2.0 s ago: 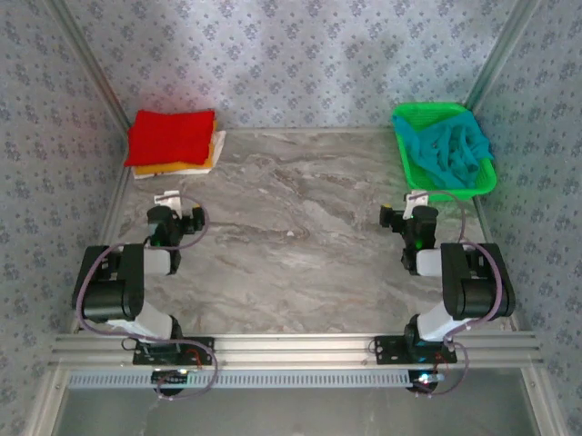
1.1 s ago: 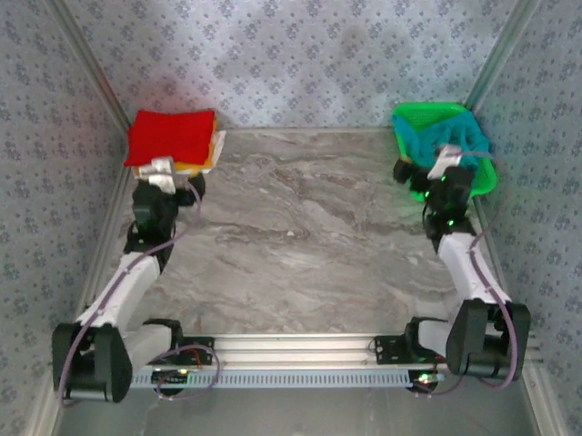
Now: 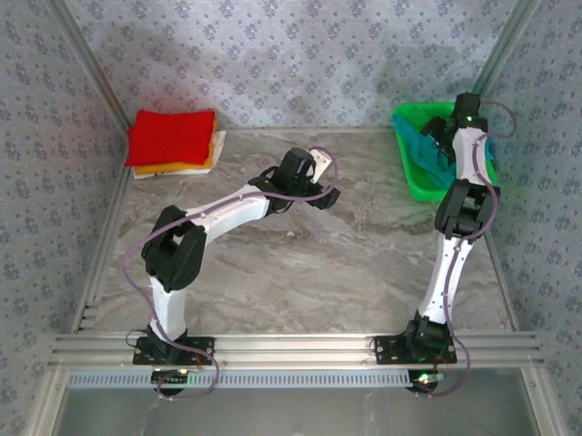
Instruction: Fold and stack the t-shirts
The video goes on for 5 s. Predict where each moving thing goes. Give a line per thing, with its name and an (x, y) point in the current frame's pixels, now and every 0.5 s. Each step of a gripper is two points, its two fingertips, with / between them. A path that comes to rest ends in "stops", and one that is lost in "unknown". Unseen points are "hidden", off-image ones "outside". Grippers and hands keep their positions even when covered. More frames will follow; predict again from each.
teal t-shirt: (446, 148) (446, 148) (446, 148) (445, 148) (444, 147) (444, 144) (437, 129) (360, 129) (286, 199) (276, 221) (276, 221)
robot's left gripper: (310, 174)/(334, 191) (306, 170)/(332, 187) (300, 176)/(326, 193) (298, 179)/(323, 196) (298, 179)/(323, 196) (293, 177)/(320, 193) (271, 159)/(302, 172) (228, 155)/(264, 164) (185, 186)/(222, 189) (251, 199)/(277, 215) (255, 209)/(267, 216)
robot's right gripper: (427, 134)/(446, 153) (410, 134)/(429, 150) (417, 144)/(431, 160) (424, 153)/(437, 170) (431, 150)/(434, 155) (427, 143)/(427, 144) (444, 74)/(444, 74) (367, 19)/(368, 19) (305, 127)/(322, 127) (328, 207)/(345, 213) (316, 230)/(328, 233)

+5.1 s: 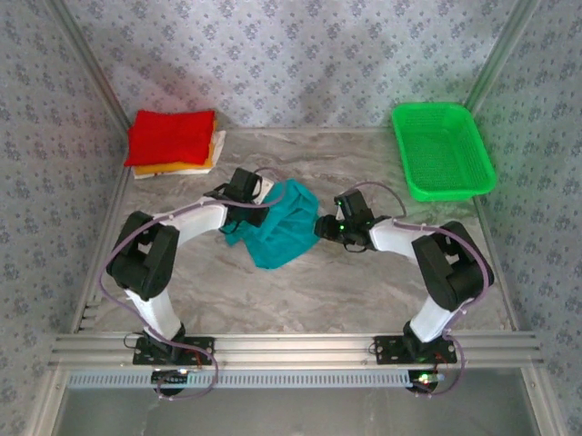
teal t-shirt: (276, 221) (271, 218) (268, 216) (271, 212) (296, 186) (328, 198) (359, 211) (316, 215) (307, 216) stops
robot's left gripper: (258, 209)/(263, 212) (245, 181)/(245, 181) (234, 180)/(234, 180) (229, 183)/(229, 183) (218, 168)/(218, 168) (234, 187)/(234, 187) (266, 195)/(266, 195) (181, 216)/(199, 214) (221, 194)/(240, 195) (223, 192)/(232, 190) (224, 208)/(224, 208)
robot's right gripper: (317, 229)/(328, 232) (330, 213)/(331, 214) (296, 204)/(310, 206) (298, 207)/(299, 207) (351, 159)/(352, 159) (378, 168)/(379, 168) (371, 122)/(373, 121) (282, 129)/(299, 124) (317, 168)/(340, 165) (333, 221)/(335, 222) (340, 221)/(342, 222)

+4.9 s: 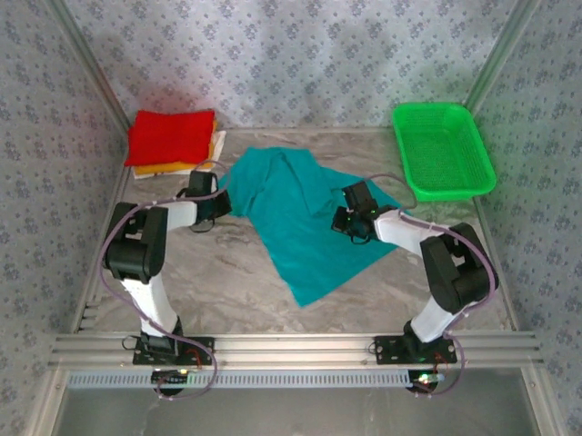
teal t-shirt: (307, 216) (305, 221) (304, 223) (302, 227) (287, 231) (287, 231) (291, 227) (294, 222) stops
robot's left gripper: (226, 206)/(226, 206) (200, 213)/(201, 212) (215, 204)/(215, 204) (205, 222)/(205, 222) (177, 231)/(177, 231) (206, 227)/(206, 227) (194, 234)/(194, 234) (197, 240)/(197, 240) (202, 281)/(202, 281) (212, 227)/(212, 227) (219, 237)/(219, 237)
robot's right gripper: (338, 223)/(340, 224) (348, 212)/(350, 213) (338, 210)/(342, 212) (338, 205)/(342, 206) (340, 203)/(344, 205) (332, 217)/(336, 219) (349, 226)/(352, 228) (354, 211)/(358, 215) (356, 205)/(367, 210) (330, 231)/(331, 231) (339, 256)/(340, 257)

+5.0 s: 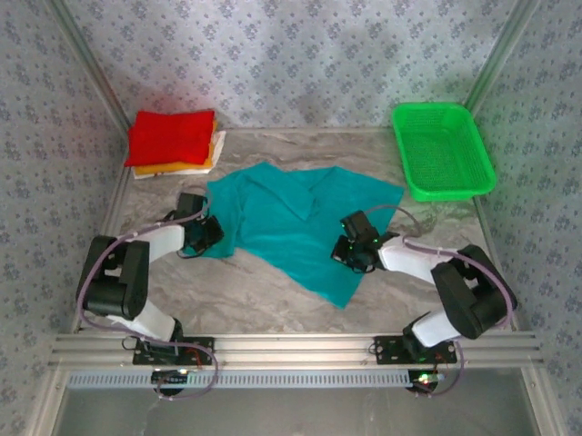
teal t-shirt: (296, 223) (311, 253) (311, 253) (311, 253) (311, 253) (310, 252) (307, 247) (304, 242) (303, 238) (303, 237) (302, 228)
robot's left gripper: (219, 237)/(219, 237) (226, 283)/(226, 283) (282, 188)/(292, 192) (320, 218)/(334, 229) (318, 221)/(334, 230) (325, 227)/(325, 227) (312, 196)/(312, 196) (286, 133)/(291, 136) (210, 113)/(231, 118) (245, 198)/(246, 198) (235, 195)/(235, 195)
robot's right gripper: (339, 256)/(339, 256) (370, 275)/(370, 275) (369, 224)/(374, 227) (397, 223)/(403, 227) (398, 223)/(404, 228) (398, 224)/(404, 229) (398, 226)/(404, 231) (397, 227)/(404, 233) (394, 225)/(402, 230) (360, 210)/(361, 210) (351, 194)/(351, 194)

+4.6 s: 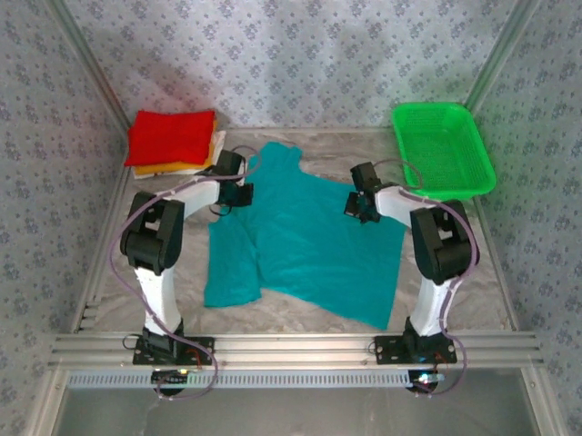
teal t-shirt: (303, 237) (301, 225) (300, 213) (298, 202) (298, 202) (298, 202) (298, 202) (297, 203) stops
robot's left gripper: (246, 199)/(246, 199) (236, 191)/(236, 191) (237, 164)/(241, 162) (205, 232)/(218, 226) (221, 284)/(235, 278) (221, 281)/(233, 277) (221, 275)/(230, 272) (225, 269)/(225, 269) (213, 273)/(213, 273) (210, 275)/(210, 275) (208, 274)/(208, 274)
robot's right gripper: (358, 211)/(359, 212) (349, 186)/(350, 186) (337, 155)/(338, 156) (334, 211)/(350, 211) (353, 251)/(371, 252) (351, 247)/(368, 247) (352, 247)/(369, 248) (377, 249)/(393, 257) (388, 260)/(399, 273) (382, 266)/(392, 279) (386, 266)/(386, 266)

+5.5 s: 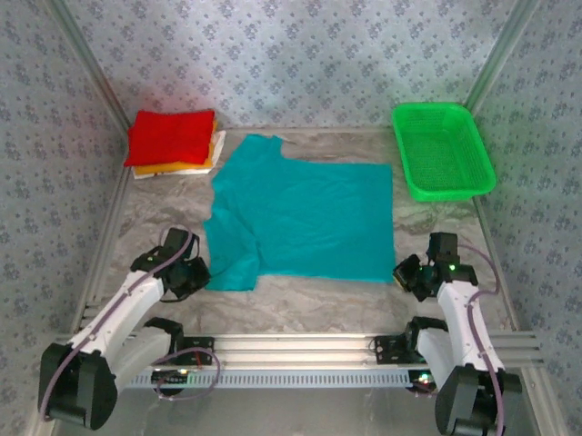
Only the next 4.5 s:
teal t-shirt: (293, 217) (297, 207) (298, 204) (299, 200) (299, 199) (299, 198) (299, 199) (297, 208) (294, 218) (294, 218)
robot's left gripper: (203, 282)/(203, 282) (210, 246)/(210, 246) (213, 221)/(213, 221) (215, 204)/(215, 204) (216, 186)/(224, 183) (209, 197)/(220, 194) (225, 228)/(231, 226) (220, 248)/(225, 246) (222, 212)/(233, 208) (249, 209)/(265, 209)
robot's right gripper: (395, 277)/(396, 278) (405, 254)/(406, 254) (403, 232)/(403, 232) (401, 220)/(401, 220) (397, 209)/(404, 214) (394, 207)/(399, 210) (379, 238)/(380, 238) (382, 259)/(382, 260) (371, 227)/(371, 227) (361, 236)/(362, 236)

